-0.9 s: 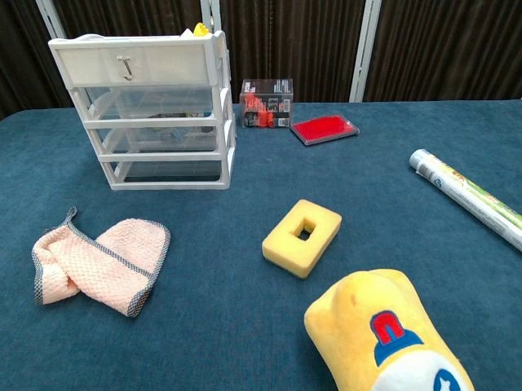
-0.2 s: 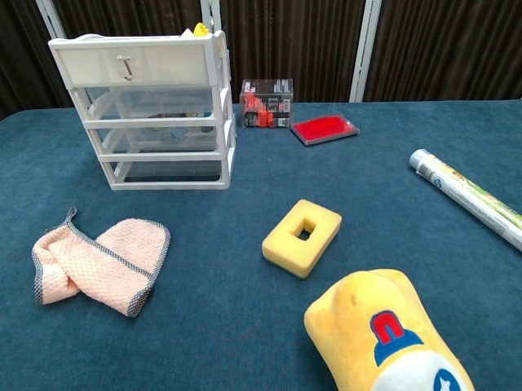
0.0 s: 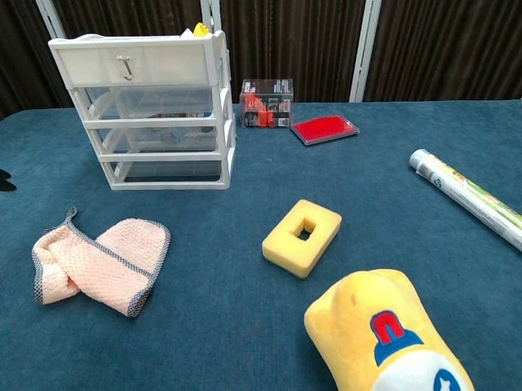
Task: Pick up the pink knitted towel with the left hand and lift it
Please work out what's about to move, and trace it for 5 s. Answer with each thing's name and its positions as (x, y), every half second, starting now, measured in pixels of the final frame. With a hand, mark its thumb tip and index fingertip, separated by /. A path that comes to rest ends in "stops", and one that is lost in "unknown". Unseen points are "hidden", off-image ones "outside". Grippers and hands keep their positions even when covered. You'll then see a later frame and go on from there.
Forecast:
pink knitted towel: (104, 262) (104, 263) (104, 264) (104, 263) (117, 245) (153, 188) (168, 160) (163, 153) (158, 158) (162, 165) (154, 176)
left robot hand: (0, 253)/(16, 188) (39, 284)/(71, 232) (52, 292)/(82, 243) (59, 271)/(75, 249) (80, 229)/(91, 219) (121, 157)/(137, 147) (138, 122)/(157, 113) (133, 115)/(151, 107) (129, 121)/(147, 113) (133, 129)/(150, 121) (121, 143)/(139, 129)

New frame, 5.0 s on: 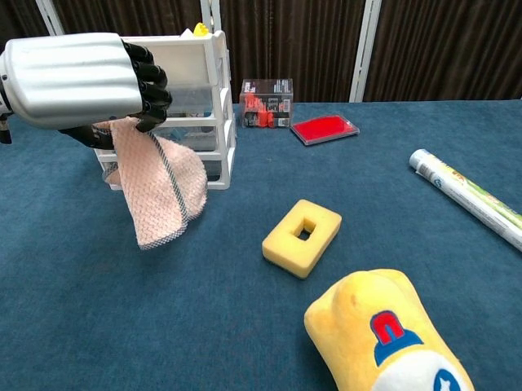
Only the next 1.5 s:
pink knitted towel: (154, 176) (135, 191) stops
left robot hand: (121, 143)/(139, 129) (115, 160)/(213, 103) outside outside

